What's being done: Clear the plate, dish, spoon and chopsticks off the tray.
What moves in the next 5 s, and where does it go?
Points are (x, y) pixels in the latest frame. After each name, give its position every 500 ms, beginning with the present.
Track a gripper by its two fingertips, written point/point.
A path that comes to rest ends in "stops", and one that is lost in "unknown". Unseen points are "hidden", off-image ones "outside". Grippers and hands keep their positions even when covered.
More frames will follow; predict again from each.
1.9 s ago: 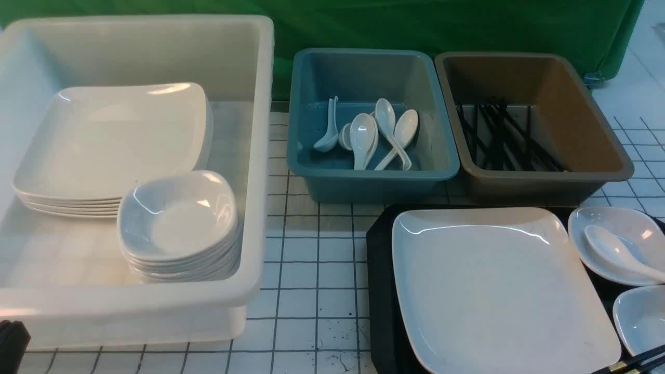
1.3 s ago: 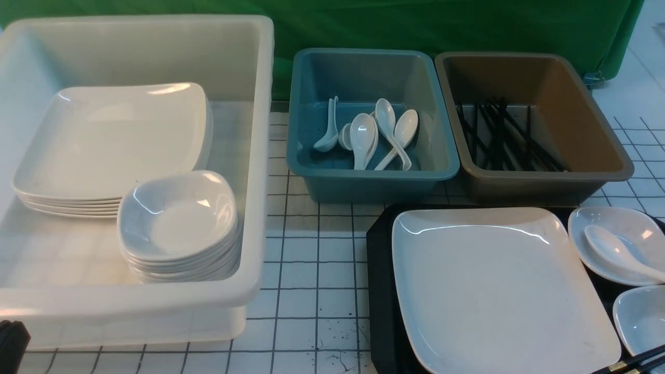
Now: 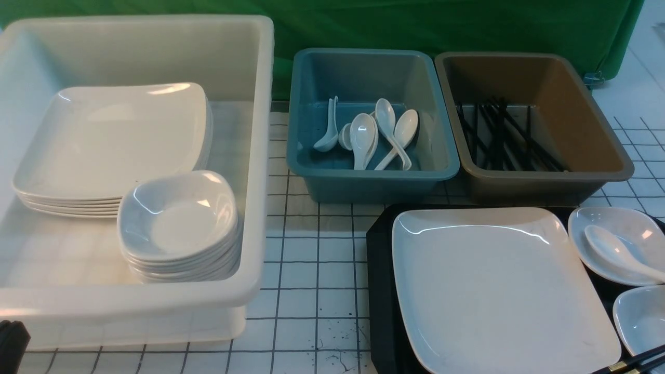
black chopsticks with gold bands: (638, 362) (638, 362) (638, 362) (638, 362) (638, 362) (638, 362) hidden hidden hidden (650, 85) (561, 82)
robot's right gripper: outside outside outside outside (654, 305)/outside (638, 325)/outside (631, 329)/outside (657, 354)/outside outside outside (563, 53)/(575, 53)

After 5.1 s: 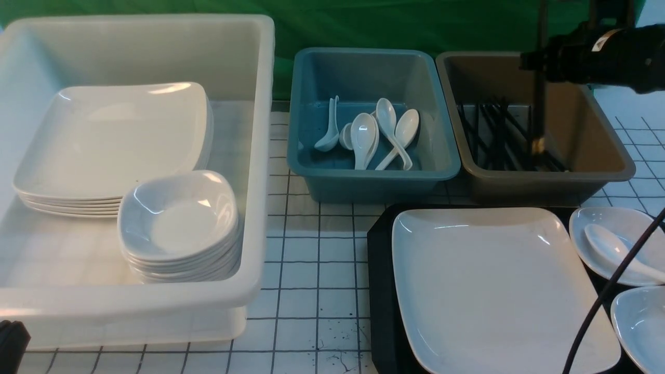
black chopsticks with gold bands: (539, 81) (519, 141) (519, 141) (519, 141) (519, 141) (519, 141) (516, 138) (512, 136) (516, 143) (517, 146) (523, 145)
white soup spoon: (622, 253) (622, 253) (622, 253) (622, 253) (621, 257) hidden hidden (433, 75) (407, 98) (385, 123) (377, 134)
blue bin of spoons: (372, 125) (372, 125) (372, 125) (372, 125) (372, 125) (372, 125) (367, 125) (359, 126) stops
brown bin of chopsticks: (530, 127) (530, 127) (530, 127) (530, 127) (530, 127) (530, 127) (533, 133) (536, 141) (535, 144) (535, 145) (536, 140)
robot's right gripper: (539, 65)/(555, 64) (548, 101)/(562, 99) (648, 200)/(653, 199) (635, 256)/(663, 242) (643, 279)/outside (644, 272)/(657, 267) (579, 164)/(590, 163) (415, 85)/(421, 85) (401, 66)/(406, 65) (395, 110)/(425, 102) (527, 186)/(527, 186)

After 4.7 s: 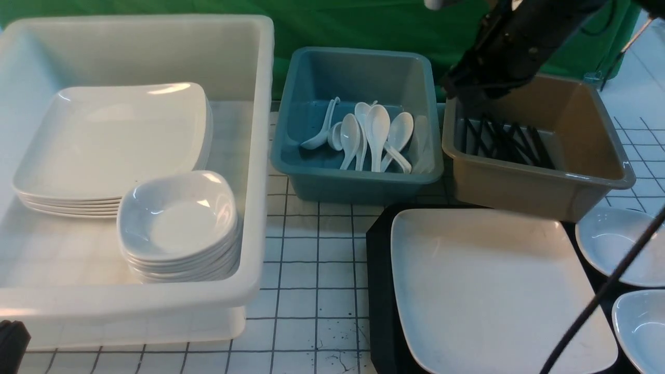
black chopsticks with gold bands: (517, 146) (527, 144) (536, 141) stops
brown bin of chopsticks: (535, 145) (537, 136) (538, 127) stops
robot's right gripper: (467, 106)/(474, 103) (544, 205)/(544, 205) (556, 203)/(556, 203) (634, 161)/(635, 161) outside outside outside outside outside stops

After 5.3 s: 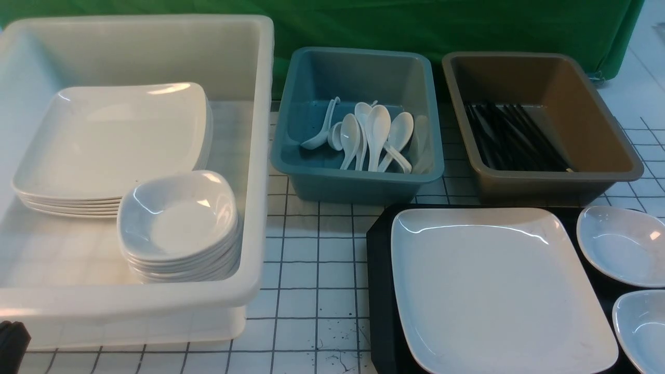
small white dish: (646, 331) (646, 331) (646, 331) (646, 331) hidden hidden hidden (660, 229) (459, 192) (208, 146) (163, 163)
large white square plate: (500, 291) (500, 291) (500, 291) (500, 291) (506, 293) (515, 297) stops
robot's right gripper: outside outside outside outside outside outside outside outside (538, 175)/(542, 171) (237, 178)/(239, 172) (210, 224)/(209, 219)

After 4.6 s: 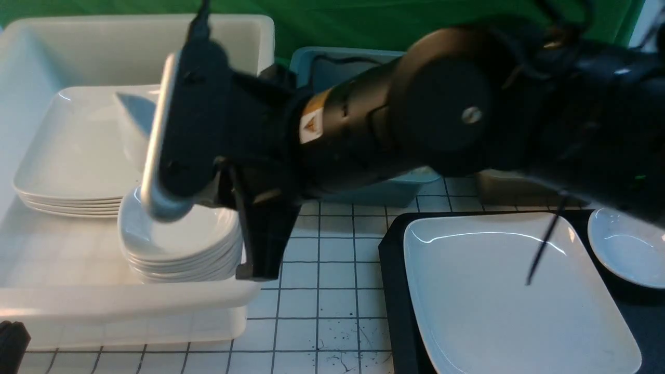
small white dish: (158, 137) (164, 170) (170, 203) (170, 214) stops
small white dish: (635, 247) hidden hidden (635, 247) (635, 247) (635, 247) (635, 247) (635, 247) (635, 242) (640, 235) (648, 230)
large white square plate: (515, 297) (515, 297) (515, 297) (515, 297) (515, 297) (515, 297) (515, 297) (515, 297) (515, 297) (520, 295) (528, 292)
robot's right gripper: (205, 200)/(205, 194) (209, 224)/(207, 218) (210, 240)/(199, 213) (216, 215)/(202, 169) (282, 162)/(284, 151) (580, 166)/(581, 165) outside (638, 291)/(661, 270) (643, 286)/(656, 265) (639, 273)/(643, 264) outside

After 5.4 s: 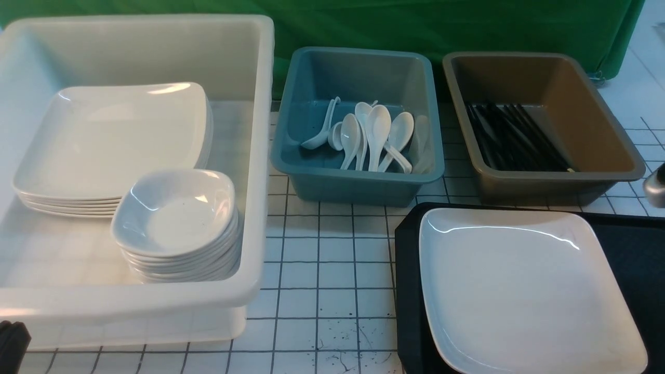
small white dish: hidden (525, 91) (166, 156) (171, 188) (173, 208) stops
robot's left gripper: (17, 332)/(21, 332) (17, 332)/(21, 332) (16, 332)/(20, 332) (17, 332)/(21, 332) (16, 332)/(20, 332) (16, 332)/(20, 332) (17, 332)/(21, 332) (16, 332)/(20, 332) (16, 332)/(20, 332) (27, 329)/(31, 329) (19, 303)/(20, 302)
robot's right gripper: outside (528, 129)/(531, 125) (186, 199)/(186, 194) (186, 229)/(186, 223) (186, 242)/(186, 209) (212, 182)/(219, 143) (430, 75)/(431, 74) outside outside outside outside

